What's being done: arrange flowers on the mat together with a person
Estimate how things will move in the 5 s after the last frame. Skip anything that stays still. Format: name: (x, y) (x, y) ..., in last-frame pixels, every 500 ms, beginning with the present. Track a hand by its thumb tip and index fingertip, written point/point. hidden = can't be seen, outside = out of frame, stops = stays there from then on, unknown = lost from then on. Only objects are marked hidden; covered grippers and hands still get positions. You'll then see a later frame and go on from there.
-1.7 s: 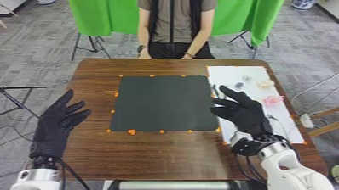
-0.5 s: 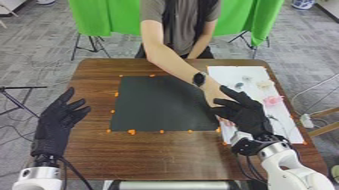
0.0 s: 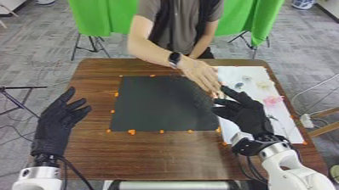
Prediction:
thin branching sprig: (278, 127) (278, 127) (278, 127) (278, 127) (278, 127) (278, 127) (278, 127) (278, 127) (278, 127) (279, 126) (276, 116)
left black-gloved robot hand: (58, 101)/(73, 88) (58, 101)/(73, 89) (59, 101)/(74, 89) (60, 101)/(75, 88) (60, 100)/(75, 88) (59, 100)/(74, 87) (56, 99)/(72, 85) (54, 97)/(70, 83) stops
right black-gloved robot hand: (243, 93)/(221, 88) (243, 93)/(221, 88) (243, 93)/(222, 88) (243, 93)/(222, 88) (243, 92)/(223, 89) (251, 91)/(237, 91) (266, 107)/(270, 109) (276, 120)/(290, 120) (283, 124)/(298, 122) (277, 128)/(288, 125) (272, 122)/(280, 117)
person's hand with wristwatch: (213, 95)/(221, 97) (166, 97)/(162, 106) (145, 100)/(135, 111) (147, 101)/(136, 111) (148, 85)/(140, 91) (148, 56)/(142, 59) outside outside outside outside outside

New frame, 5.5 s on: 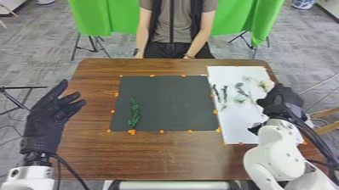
thin branching sprig: (261, 95) (181, 87) (166, 103) (161, 114) (160, 117) stops
left black-gloved robot hand: (51, 95)/(66, 81) (51, 92)/(67, 78) (55, 89)/(71, 75) (60, 87)/(76, 72) (65, 86)/(80, 72) (67, 86)/(82, 72) (63, 89)/(78, 75) (55, 97)/(70, 82) (63, 98)/(76, 83) (70, 98)/(83, 83) (72, 98)/(85, 83)
right black-gloved robot hand: (258, 102)/(267, 97) (182, 89)/(189, 83) (168, 105)/(171, 97) (159, 113)/(162, 105) (152, 113)/(159, 103) (148, 108)/(158, 95) (158, 80)/(165, 68) (212, 50)/(197, 53) (239, 67)/(218, 65) (266, 84)/(239, 77) (258, 87)/(234, 81)
person's hand with wristwatch: outside outside outside outside outside outside outside outside outside (184, 59)/(190, 60) (209, 89)/(214, 90)

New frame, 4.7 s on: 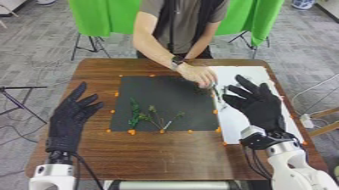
dark forked sprig: (220, 96) (212, 100) (193, 113) (190, 115) stops
round white-green flower: hidden hidden hidden hidden hidden (240, 99) hidden (240, 102) (212, 102) (166, 103) (120, 105)
left black-gloved robot hand: (71, 98)/(84, 83) (72, 98)/(86, 83) (72, 98)/(85, 84) (71, 97)/(85, 83) (71, 96)/(85, 82) (71, 95)/(86, 80) (71, 94)/(85, 79) (71, 93)/(86, 78) (77, 85)/(92, 71) (86, 73)/(102, 59) (94, 61)/(112, 47)
right black-gloved robot hand: (264, 85)/(237, 77) (255, 89)/(232, 83) (253, 92)/(231, 86) (250, 93)/(239, 87) (248, 94)/(248, 88) (242, 97)/(250, 89) (233, 103)/(242, 93) (235, 101)/(242, 96) (208, 101)/(214, 97) (163, 103)/(168, 97) (118, 105)/(122, 97)
person's hand with wristwatch: (210, 83)/(216, 84) (208, 93)/(212, 94) (190, 106)/(193, 110) outside outside outside outside outside outside outside outside

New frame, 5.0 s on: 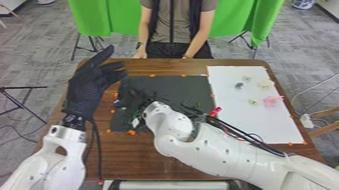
round white-green flower: (120, 105) (123, 111) (127, 117) stops
small white flower: (253, 102) (253, 102) (253, 102) (253, 102) hidden hidden hidden hidden hidden (138, 90) (133, 95)
left black-gloved robot hand: (94, 61)/(112, 47) (94, 60)/(111, 46) (93, 59)/(110, 45) (71, 67)/(88, 53) (64, 82)/(79, 67) (59, 94)/(72, 80) (63, 98)/(76, 84) (66, 99)/(79, 84) (69, 99)/(82, 84) stops
right black-gloved robot hand: (118, 105)/(122, 97) (118, 109)/(121, 99) (118, 113)/(120, 102) (115, 97)/(119, 86) (183, 79)/(177, 73) (239, 69)/(224, 66) (244, 85)/(227, 80) (245, 85)/(228, 79) (245, 84)/(228, 79) (245, 84)/(228, 79) (247, 85)/(233, 80)
person's hand with wristwatch: outside outside outside outside outside outside (163, 52)/(162, 57) (232, 92)/(241, 90) (223, 94)/(229, 97) (137, 84)/(134, 88) (132, 78)/(124, 82)

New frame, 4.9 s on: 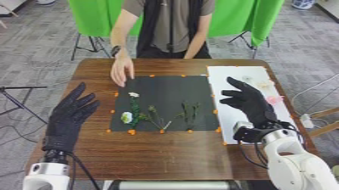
pink flower: (273, 100) (273, 100) (273, 100) hidden hidden (257, 92) (218, 94) (151, 97) (142, 104) (146, 108) (148, 109)
left black-gloved robot hand: (70, 98)/(83, 84) (69, 98)/(82, 83) (68, 97)/(81, 82) (67, 97)/(80, 82) (67, 97)/(80, 82) (61, 97)/(74, 82) (56, 96)/(69, 81) (54, 94)/(67, 78) (56, 92)/(70, 77) (57, 91)/(71, 76) (55, 94)/(69, 79)
right black-gloved robot hand: (245, 84)/(228, 79) (255, 86)/(251, 81) (264, 88)/(273, 83) (263, 96)/(278, 90) (264, 101)/(275, 95) (258, 96)/(266, 90) (214, 95)/(220, 87) (150, 98)/(152, 90) (141, 105)/(143, 95) (142, 108)/(142, 94) (138, 93)/(146, 77)

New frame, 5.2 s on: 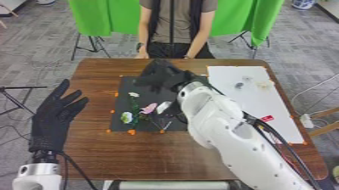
small blue-grey flower: (239, 85) (239, 85) (239, 85) (220, 92) (196, 99) (172, 107) (168, 109) stops
left black-gloved robot hand: (54, 96)/(67, 81) (55, 99)/(68, 83) (61, 103)/(73, 88) (62, 103)/(75, 89) (63, 102)/(75, 88) (63, 102)/(76, 88) (63, 101)/(76, 87) (63, 100)/(76, 86) (63, 99)/(76, 85) (62, 98)/(75, 83) (62, 96)/(75, 82)
right black-gloved robot hand: (135, 82)/(149, 66) (241, 39)/(224, 39) (257, 82)/(239, 77) (260, 90)/(242, 85) (259, 89)/(241, 84) (258, 89)/(240, 83) (255, 89)/(239, 84) (255, 82)/(252, 78) (255, 77)/(267, 71) (257, 80)/(269, 75) (260, 82)/(268, 78)
person's hand with wristwatch: outside outside (147, 46)/(144, 53) (153, 62)/(152, 68) (161, 81)/(162, 87) (169, 100)/(171, 106) (159, 58)/(158, 64) outside outside outside outside

